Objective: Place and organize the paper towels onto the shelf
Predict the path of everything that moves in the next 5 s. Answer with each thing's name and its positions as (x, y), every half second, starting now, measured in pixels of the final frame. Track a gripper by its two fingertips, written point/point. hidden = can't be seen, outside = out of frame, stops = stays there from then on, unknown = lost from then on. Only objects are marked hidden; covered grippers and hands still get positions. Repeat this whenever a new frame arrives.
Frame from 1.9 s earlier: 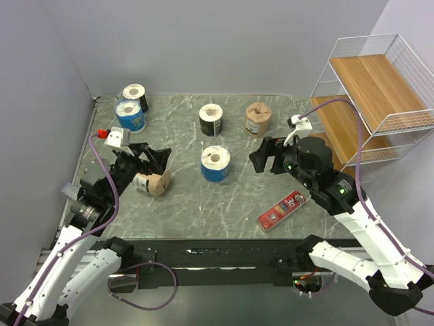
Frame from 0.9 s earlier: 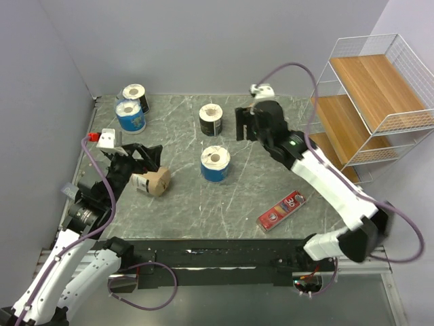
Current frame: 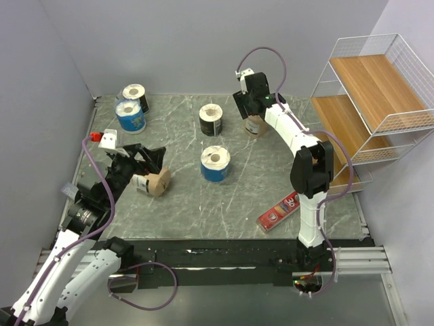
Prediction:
brown paper-wrapped roll: (257, 120) (257, 120) (257, 120) (256, 126) (262, 128) (275, 98) (342, 59) (378, 46) (388, 52) (393, 55) (397, 56)
robot's right gripper: (246, 113)/(260, 106) (246, 118)/(260, 111) (247, 122)/(259, 115) (249, 122)/(255, 118) (247, 135)/(253, 130) (260, 102)/(268, 96) (315, 57)/(324, 51) (364, 47)/(376, 43) (362, 52)/(374, 47) (366, 48)/(381, 42) (353, 43)/(384, 34)

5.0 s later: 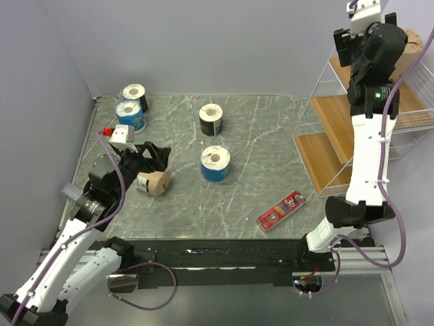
brown paper-wrapped roll: (151, 179) (151, 179) (151, 179) (152, 179) (171, 182) (174, 182) (177, 182) (185, 181) (189, 181) stops
robot's left gripper: (146, 145)/(169, 148) (136, 150)/(161, 144) (118, 161)/(138, 148) (135, 171)/(153, 158) (150, 173)/(167, 161) (139, 179)/(155, 165) (137, 178)/(153, 164) (129, 171)/(147, 158) (123, 159)/(143, 148) (91, 166)/(110, 147) (80, 171)/(97, 150)
robot's right gripper: (352, 44)/(383, 35) (298, 106)/(324, 96) (265, 157)/(281, 151) (252, 169)/(265, 163) (212, 171)/(223, 167) (175, 174)/(182, 171) (185, 179)/(190, 177) (209, 192)/(215, 191) (195, 186)/(205, 180) (165, 179)/(177, 168) (168, 185)/(180, 173)

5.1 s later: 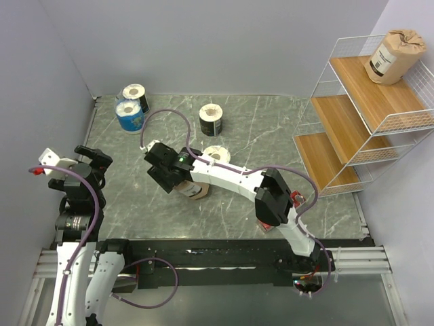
brown paper-wrapped roll: (189, 181) (191, 181) (207, 187) (225, 160) (284, 94) (369, 68) (387, 78) (397, 83) (401, 86) stops
robot's left gripper: (80, 171)/(97, 150) (80, 172)/(97, 151) (80, 172)/(97, 151) (82, 171)/(99, 150) (85, 168)/(102, 149) (87, 167)/(104, 148) stops
robot's right gripper: (169, 186)/(181, 174) (176, 186)/(184, 178) (193, 191)/(198, 184) (212, 169)/(218, 162) (271, 93)/(280, 87) (353, 60)/(366, 56) (376, 59)/(390, 56) (382, 62)/(403, 59) (378, 61)/(407, 57) (359, 74)/(382, 70) (370, 93)/(382, 92)

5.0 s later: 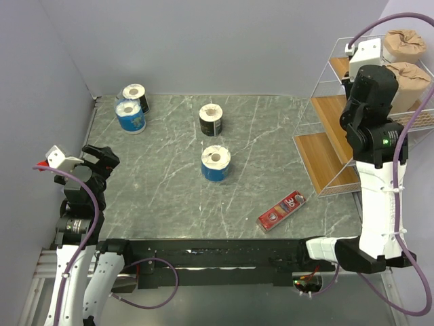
brown paper-wrapped roll: (401, 88) (410, 84) stops
blue-wrapped paper roll: (216, 164) (216, 164) (216, 164) (216, 164) (216, 164) (216, 164) (216, 164) (216, 164) (216, 164) (218, 163) (267, 135)
robot's left gripper: (89, 166)/(107, 148) (89, 166)/(107, 148) (91, 165)/(110, 148) (109, 158)/(130, 146) (120, 156)/(141, 148) (114, 156)/(135, 146) stops
robot's right gripper: (369, 93)/(381, 92) (388, 86)/(400, 85) (385, 75)/(398, 74) (324, 84)/(346, 80) (236, 146)/(253, 140) (198, 160)/(214, 149) (198, 165)/(213, 154) (199, 168)/(213, 157) (201, 171)/(214, 160) (206, 168)/(214, 161) (241, 147)/(250, 139)

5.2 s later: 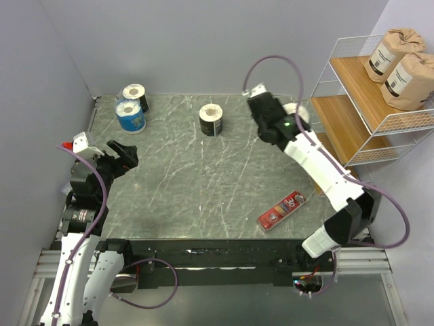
blue-wrapped paper roll: (292, 121) (319, 117) (334, 119) (342, 119) (344, 117) (342, 118) (345, 122) (356, 126) stops
robot's right gripper: (276, 128)/(287, 121) (303, 122)/(315, 116) (316, 121)/(329, 116) (325, 124)/(342, 118) (330, 120)/(349, 114) (314, 111)/(328, 105) (319, 113)/(329, 107) (336, 116)/(347, 110) (316, 117)/(334, 108) (324, 111)/(333, 106) (339, 113)/(348, 109)

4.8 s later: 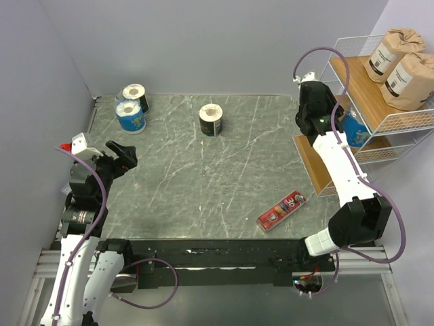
robot's left gripper: (112, 157)/(133, 147) (112, 157)/(133, 147) (109, 152)/(130, 139) (118, 130)/(139, 121) (126, 127)/(146, 123) (122, 122)/(142, 119) (123, 127)/(143, 124) (127, 128)/(141, 125) (127, 133)/(139, 130) (115, 112)/(136, 104) (107, 106)/(123, 95)
robot's right gripper: (335, 113)/(343, 109) (334, 114)/(343, 110) (259, 135)/(282, 122) (237, 169)/(257, 154) (235, 168)/(254, 152) (232, 164)/(251, 147) (230, 161)/(250, 145) (231, 160)/(251, 144) (234, 160)/(255, 144) stops

